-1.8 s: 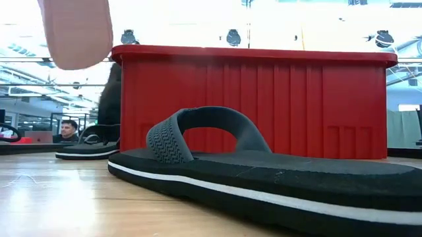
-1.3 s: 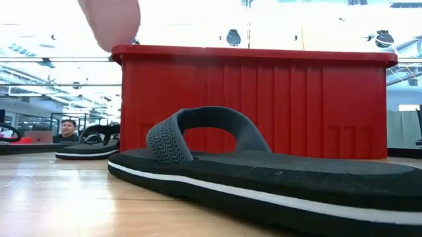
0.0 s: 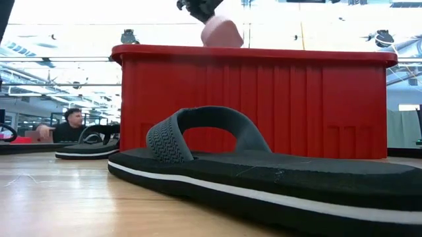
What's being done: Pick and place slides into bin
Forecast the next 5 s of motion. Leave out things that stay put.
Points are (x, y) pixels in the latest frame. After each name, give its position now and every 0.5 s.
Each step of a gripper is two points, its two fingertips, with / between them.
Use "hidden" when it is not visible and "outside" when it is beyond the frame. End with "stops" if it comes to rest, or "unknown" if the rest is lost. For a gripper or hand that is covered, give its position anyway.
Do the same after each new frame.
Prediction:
pink slide sandal: (225, 45) (229, 42) (230, 40) (229, 40) (231, 44) (234, 48) (234, 48) (239, 53) (247, 61) hidden hidden
robot's left gripper: (219, 28)/(219, 28) (225, 29)/(225, 29) (227, 29)/(227, 29) (226, 29)/(226, 29) (227, 29)/(227, 29) (232, 27)/(232, 27) (235, 24)/(235, 24) (233, 24)/(234, 24) (230, 22)/(234, 23) (226, 16)/(230, 16) (226, 15)/(230, 16)
robot's right gripper: (287, 4)/(287, 4) (261, 11)/(264, 11) (241, 20)/(246, 21) (238, 29)/(244, 30) (237, 30)/(242, 31) (240, 34)/(246, 33) (242, 34)/(244, 33) (243, 36)/(243, 36) (259, 49)/(259, 49) (286, 81)/(286, 81) (285, 90)/(285, 90)

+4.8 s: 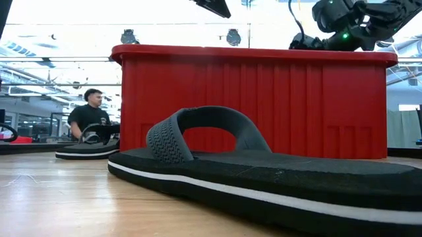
robot's left gripper: (226, 15)/(230, 16) (226, 15)/(230, 16) (226, 15)/(231, 16) (227, 15)/(231, 16) (227, 15)/(231, 16) (227, 15)/(231, 16) (227, 15)/(231, 16) (227, 15)/(231, 16) (227, 15)/(231, 16) (222, 27)/(227, 26) (219, 34)/(223, 33)
robot's right gripper: (287, 86)/(287, 86) (289, 98)/(289, 98) (290, 87)/(290, 87) (293, 96)/(293, 96) (289, 101)/(289, 101) (292, 109)/(292, 108) (290, 109)/(292, 104) (289, 107)/(291, 102) (284, 102)/(286, 96) (280, 72)/(284, 69) (267, 61)/(269, 62)

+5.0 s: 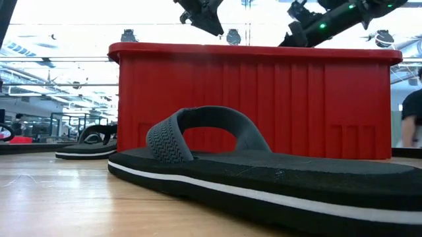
robot's left gripper: (219, 34)/(223, 33) (216, 38)/(220, 37) (217, 36)/(222, 35) (216, 38)/(221, 37) (216, 38)/(220, 37) (215, 39)/(220, 38) (170, 38)/(176, 35) (131, 18)/(137, 13) outside (123, 24)/outside (144, 115)/(151, 97)
robot's right gripper: (267, 61)/(269, 62) (253, 83)/(253, 83) (247, 98)/(247, 98) (250, 116)/(250, 116) (257, 129)/(257, 129) (259, 89)/(259, 89) (270, 48)/(270, 48) (286, 55)/(286, 55) (302, 31)/(302, 31) (316, 14)/(316, 14) (315, 7)/(315, 7)

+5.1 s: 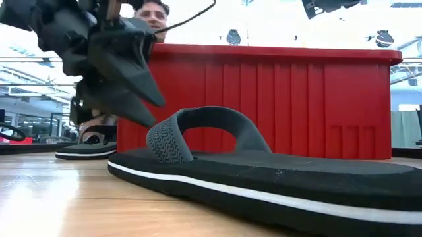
black flip-flop with white stripe: (265, 172) (273, 173) (281, 174) (290, 176) (299, 174) (305, 174) (307, 174) (312, 173) (315, 174) (317, 166) (319, 152)
robot's left gripper: (152, 121)/(160, 104) (174, 112)/(180, 93) (171, 132)/(177, 115) (191, 128)/(195, 105) (207, 136)/(211, 112) (215, 128)/(219, 104) (216, 129)/(220, 106) (224, 139)/(229, 117) (238, 138)/(242, 117) (239, 129)/(239, 129) (247, 101)/(247, 101)
robot's right gripper: (314, 5)/(314, 5) (313, 7)/(313, 7) (313, 7)/(313, 7) (313, 7)/(313, 7) (310, 16)/(310, 16) (310, 16)/(310, 16) (310, 16)/(310, 16) (307, 20)/(307, 20) stops

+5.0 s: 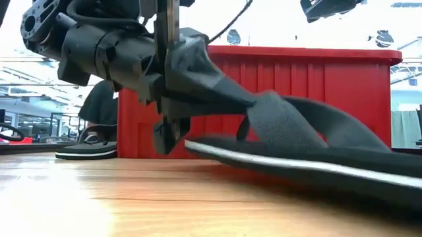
black flip-flop with white stripe: (319, 152) (320, 96) hidden hidden hidden (204, 11) (193, 28) hidden hidden hidden hidden
robot's left gripper: (247, 101)/(247, 101) (246, 40)/(246, 40) outside outside outside outside (176, 24)/(176, 24) (174, 64)/(174, 64) (170, 90)/(170, 90) (166, 95)/(166, 95) (165, 96)/(164, 96)
robot's right gripper: (305, 18)/(305, 18) (305, 18)/(305, 18) (304, 28)/(304, 28) (296, 18)/(296, 18) (291, 10)/(291, 10) (290, 9)/(290, 9) (286, 15)/(286, 15) (283, 19)/(283, 19) stops

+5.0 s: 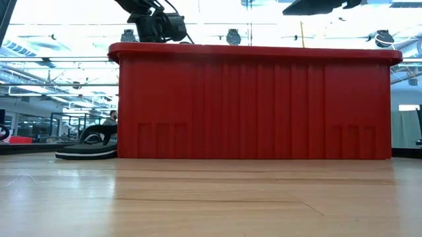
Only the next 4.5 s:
black flip-flop with white stripe: (94, 144) (94, 144) (94, 144) (94, 144) (94, 144) (94, 144) (94, 145) (91, 145) (86, 145) (85, 145)
robot's left gripper: (165, 96)/(164, 96) (164, 82)/(164, 82) (125, 50)/(128, 49) (98, 63)/(102, 63) (77, 102)/(82, 100) (84, 124)/(92, 122) (93, 131)/(100, 130) (93, 134)/(99, 133) (92, 132)/(97, 133) (97, 135)/(97, 135)
robot's right gripper: (282, 16)/(282, 16) (282, 16)/(282, 16) (282, 13)/(282, 13) (281, 6)/(281, 6) stops

